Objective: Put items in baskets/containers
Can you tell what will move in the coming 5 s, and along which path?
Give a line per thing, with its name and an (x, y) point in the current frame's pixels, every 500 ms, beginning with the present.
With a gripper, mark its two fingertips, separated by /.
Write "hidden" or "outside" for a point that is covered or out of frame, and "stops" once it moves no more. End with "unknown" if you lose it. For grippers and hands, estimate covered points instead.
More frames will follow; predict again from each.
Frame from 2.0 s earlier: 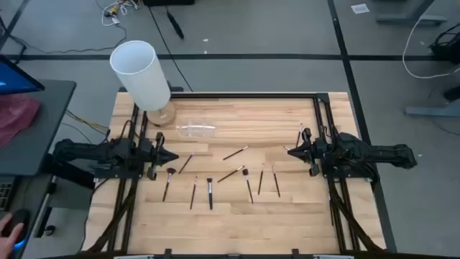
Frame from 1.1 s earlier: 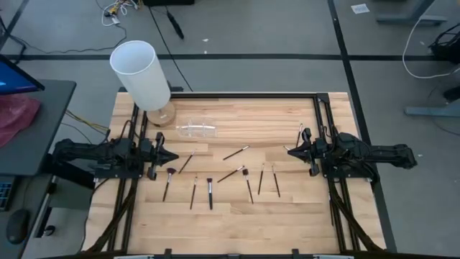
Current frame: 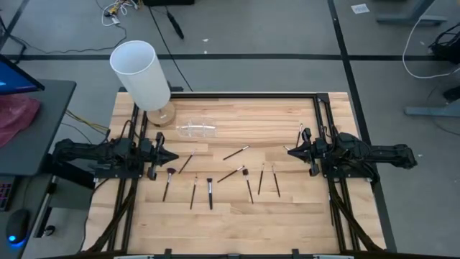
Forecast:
robot's right gripper: (287, 153)/(287, 152) (288, 152)/(288, 151) (309, 147)/(308, 146) (283, 151)/(283, 151) (263, 149)/(264, 148) (271, 168)/(273, 166) (272, 181)/(277, 174) (272, 172)/(278, 167) (272, 174)/(277, 168) (275, 173)/(278, 169) (277, 171)/(279, 169)

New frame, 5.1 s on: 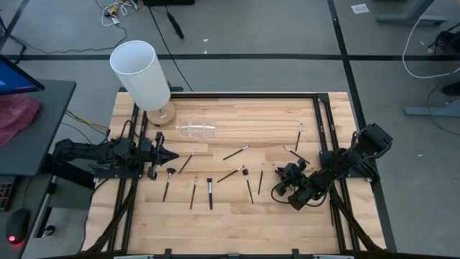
thin makeup brush: (282, 178) (281, 177) (275, 175) (275, 175) (275, 176) (275, 176) (274, 175) (274, 174) (273, 173) (271, 171) (265, 166)
robot's right gripper: (277, 170)/(279, 169) (274, 170)/(274, 170) (266, 168)/(266, 168) (266, 170)/(268, 167) (267, 173)/(271, 168) (270, 171)/(272, 168) (270, 170)/(271, 168) (269, 169)/(270, 168) (265, 167)/(266, 167) (263, 166)/(263, 166) (255, 161)/(255, 161)

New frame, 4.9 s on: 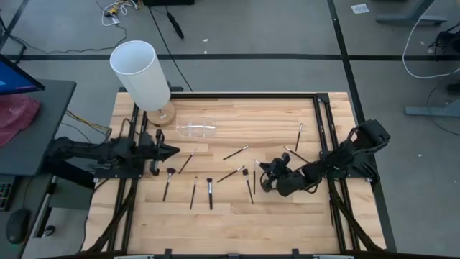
thin makeup brush: (267, 169) (254, 155) (248, 154) (242, 153) (242, 153) (243, 153) (241, 154) (234, 154) (222, 141) (205, 118) (199, 119)
robot's left gripper: (181, 150)/(181, 150) (196, 155)/(196, 158) (227, 159)/(224, 168) (242, 154)/(239, 163) (245, 152)/(242, 161) (244, 159)/(244, 160) (242, 159)/(242, 160) (235, 157)/(235, 158) (224, 139)/(224, 140) (204, 116)/(204, 117) (200, 118)/(200, 118)
robot's right gripper: (259, 164)/(259, 163) (243, 152)/(243, 152) (232, 148)/(232, 148) (233, 152)/(233, 151) (234, 152)/(234, 151) (233, 152)/(234, 152) (233, 155)/(233, 153) (240, 157)/(243, 150) (235, 157)/(239, 150) stops

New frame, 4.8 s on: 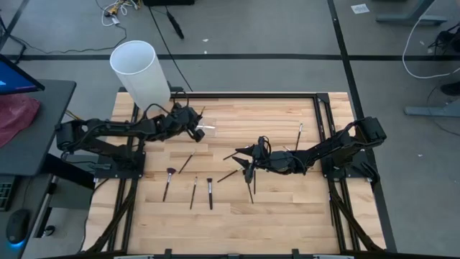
robot's left gripper: (201, 117)/(201, 117) (199, 121)/(199, 121) (199, 123)/(200, 124) (200, 123)/(200, 124) (199, 122)/(201, 124) (199, 122)/(201, 125) (199, 122)/(203, 127) (201, 122)/(205, 129) (206, 132)/(207, 140) (214, 150)/(215, 159) (193, 161)/(196, 167)
robot's right gripper: (232, 157)/(235, 150) (232, 156)/(235, 149) (232, 154)/(235, 147) (232, 154)/(235, 148) (232, 154)/(235, 148) (232, 155)/(234, 148) (232, 155)/(234, 148) (232, 155)/(235, 148) (234, 155)/(237, 149) (242, 151)/(245, 145) (242, 150)/(244, 143)

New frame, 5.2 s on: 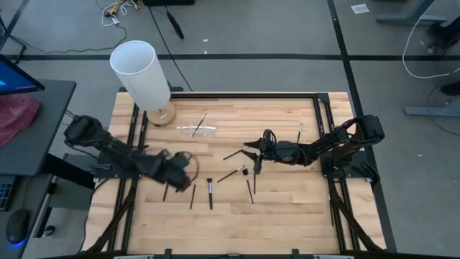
fan makeup brush: (168, 184) (168, 184) (168, 184) (168, 184) (168, 185) (185, 185) (201, 189) stops
robot's left gripper: (179, 167)/(182, 171) (165, 180)/(169, 183) (168, 177)/(175, 183) (167, 179)/(169, 181) (167, 182)/(168, 183) (191, 184)/(191, 184) (205, 187)/(205, 187) (205, 187)/(206, 189) (200, 181)/(205, 188) (196, 182)/(200, 185) (199, 183)/(206, 189)
robot's right gripper: (241, 150)/(243, 144) (241, 156)/(243, 150) (243, 179)/(243, 172) (247, 186)/(247, 179) (247, 186)/(247, 178) (239, 190)/(239, 182) (231, 197)/(232, 189) (230, 200)/(230, 191) (231, 203)/(231, 195) stops

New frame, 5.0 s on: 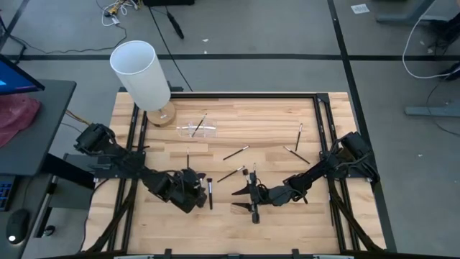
fan makeup brush: (201, 189) (201, 189) (201, 189) (198, 188) (196, 186) (196, 186) (193, 186) (187, 186) stops
robot's left gripper: (199, 183)/(206, 189) (196, 182)/(203, 187) (193, 181)/(202, 185) (194, 179)/(200, 183) (195, 183)/(197, 185) (195, 184)/(196, 185) (195, 187)/(195, 187) (194, 186)/(194, 186) (188, 182)/(191, 185) (189, 184)/(192, 191) (187, 182)/(190, 189)

